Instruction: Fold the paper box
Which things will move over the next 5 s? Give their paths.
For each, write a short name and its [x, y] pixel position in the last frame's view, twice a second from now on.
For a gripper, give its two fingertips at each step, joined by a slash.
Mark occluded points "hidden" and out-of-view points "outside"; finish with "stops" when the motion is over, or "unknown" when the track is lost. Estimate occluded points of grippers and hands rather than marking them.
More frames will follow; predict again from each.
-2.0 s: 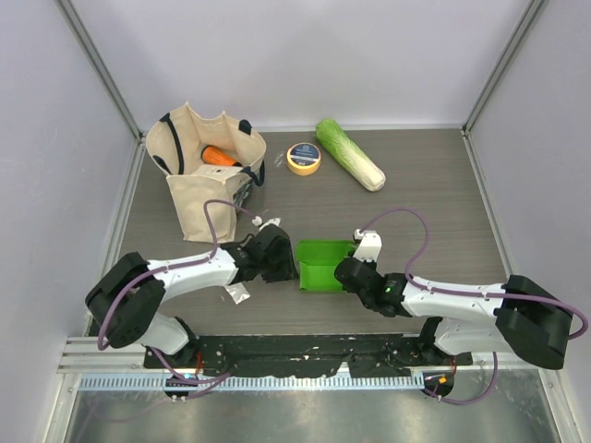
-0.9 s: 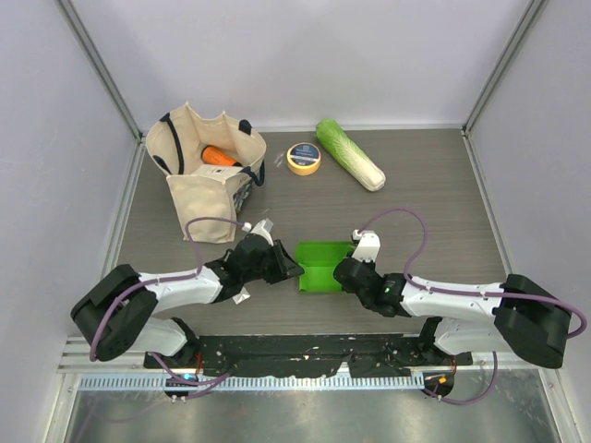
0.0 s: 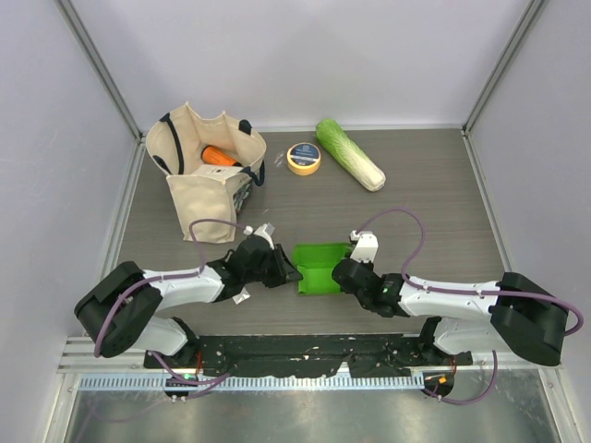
green paper box: [321, 268] [321, 267] [321, 266] [324, 264] [325, 263] [325, 262] [324, 260] [322, 259] [320, 255] [318, 251] [315, 254]
robot's left gripper: [298, 277]/[302, 276] [294, 280]/[299, 278] [298, 282]/[299, 281] [304, 276]/[305, 276] [297, 271]/[297, 271] [297, 269]/[299, 270] [296, 268]/[297, 268] [294, 267]/[294, 267] [294, 267]/[295, 267] [292, 259]/[292, 259] [284, 267]/[297, 271]
robot's right gripper: [344, 273]/[346, 273] [344, 273]/[345, 273] [343, 273]/[345, 273] [346, 271]/[348, 271] [342, 271]/[344, 271] [341, 271]/[343, 271] [340, 270]/[342, 270] [340, 269]/[342, 269] [352, 266]/[360, 267] [372, 261]/[381, 262] [362, 267]/[371, 268]

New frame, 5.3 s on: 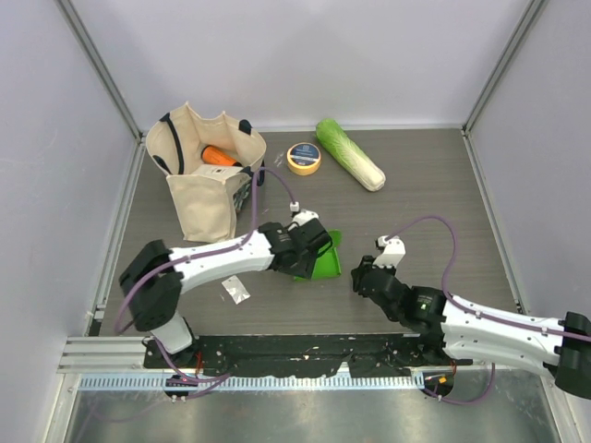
small clear plastic packet: [235, 290] [235, 290] [235, 290] [235, 290] [235, 290] [239, 288] [249, 284] [269, 279] hidden hidden [309, 265]
robot's left gripper: [282, 265]/[303, 271] [262, 259]/[285, 262] [276, 245]/[295, 249] [280, 239]/[298, 243] [231, 253]/[264, 247] [213, 300]/[242, 285] [240, 293]/[244, 289] [280, 280]/[282, 280] [311, 260]/[321, 264] [282, 259]/[300, 265] [273, 244]/[292, 248]
robot's right gripper: [354, 271]/[363, 271] [341, 245]/[350, 243] [333, 240]/[343, 235] [333, 232]/[343, 228] [352, 234]/[366, 232] [362, 240]/[376, 239] [367, 246]/[382, 247] [364, 246]/[379, 246] [364, 244]/[378, 245] [344, 247]/[356, 244] [332, 239]/[343, 233]

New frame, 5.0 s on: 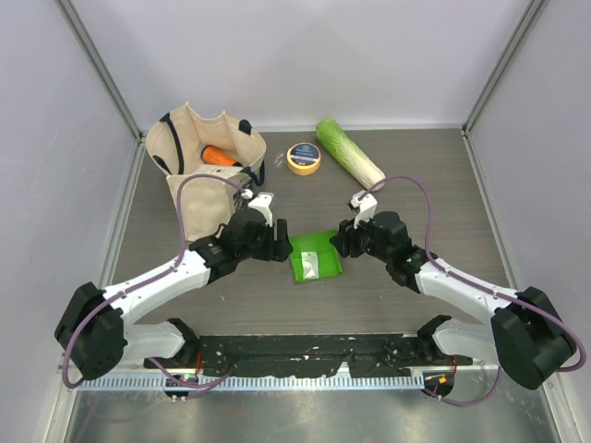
green paper box: [315, 256] [314, 255] [313, 255] [311, 251] [309, 249] [308, 249] [308, 250] [308, 247] stops
small clear plastic packet: [309, 265] [309, 265] [309, 265] [306, 262] [303, 258] [302, 255] [301, 252] hidden hidden hidden hidden
robot's left gripper: [271, 244]/[291, 247] [283, 243]/[293, 245] [286, 244]/[292, 245] [289, 244]/[289, 244] [282, 223]/[282, 223] [282, 229]/[282, 229] [286, 235]/[286, 235] [283, 249]/[283, 249] stops
robot's right gripper: [331, 239]/[342, 233] [335, 236]/[346, 230] [331, 235]/[339, 230] [333, 233]/[334, 233] [329, 223]/[329, 222] [327, 228]/[327, 228] [330, 240]/[330, 240] [327, 252]/[333, 251] [325, 267]/[344, 263] [343, 237]/[361, 244] [321, 244]/[336, 250]

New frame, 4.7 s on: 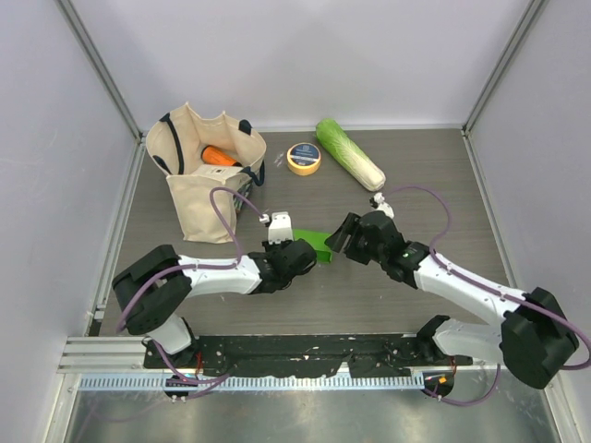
green paper box: [310, 246] [313, 243] [315, 244] [316, 245] [317, 245] [316, 245] [318, 243] [322, 239] [325, 236] stops
robot's left gripper: [285, 251]/[285, 251] [286, 255]/[287, 255] [280, 267]/[301, 269] [285, 239]/[295, 238] [286, 244]/[299, 243] [293, 248]/[304, 247] [288, 248]/[304, 244] [296, 249]/[311, 243] [301, 244]/[315, 238] [309, 237]/[316, 233] [308, 239]/[314, 235]
robot's right gripper: [327, 242]/[344, 249] [321, 251]/[334, 256] [323, 254]/[337, 257] [325, 253]/[339, 255] [331, 254]/[338, 254] [334, 251]/[343, 253] [337, 247]/[340, 248] [341, 246]/[343, 248] [345, 248]/[347, 249] [344, 247]/[346, 249] [347, 244]/[360, 249]

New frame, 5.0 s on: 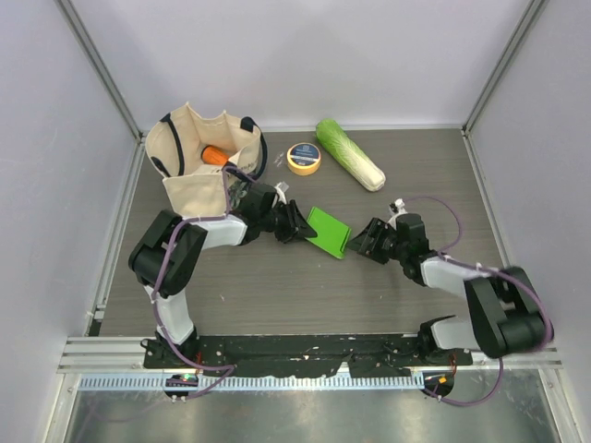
green paper box: [328, 233] [309, 253] [306, 266] stops
robot's left gripper: [309, 238]/[315, 234] [296, 264]/[302, 258] [289, 277]/[295, 270] [289, 276]/[294, 268] [258, 255]/[270, 248] [269, 244]/[280, 243] [283, 244]/[293, 245] [285, 243]/[293, 244] [291, 245]/[294, 246] [289, 248]/[289, 248] [285, 252]/[285, 252]
robot's right gripper: [346, 245]/[358, 250] [301, 267]/[319, 250] [299, 285]/[312, 266] [304, 276]/[311, 268] [310, 274]/[317, 266] [308, 274]/[314, 266] [307, 274]/[313, 267] [308, 274]/[313, 267] [308, 275]/[313, 267] [307, 275]/[314, 266] [313, 274]/[331, 263]

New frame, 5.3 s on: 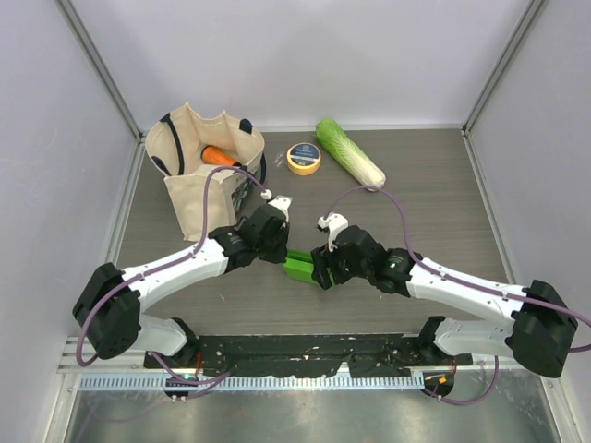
robot's right gripper: [313, 277]/[331, 265] [312, 277]/[327, 264] [312, 277]/[326, 265] [311, 270]/[330, 259] [330, 266]/[346, 261] [338, 270]/[345, 267] [340, 267]/[340, 267] stops

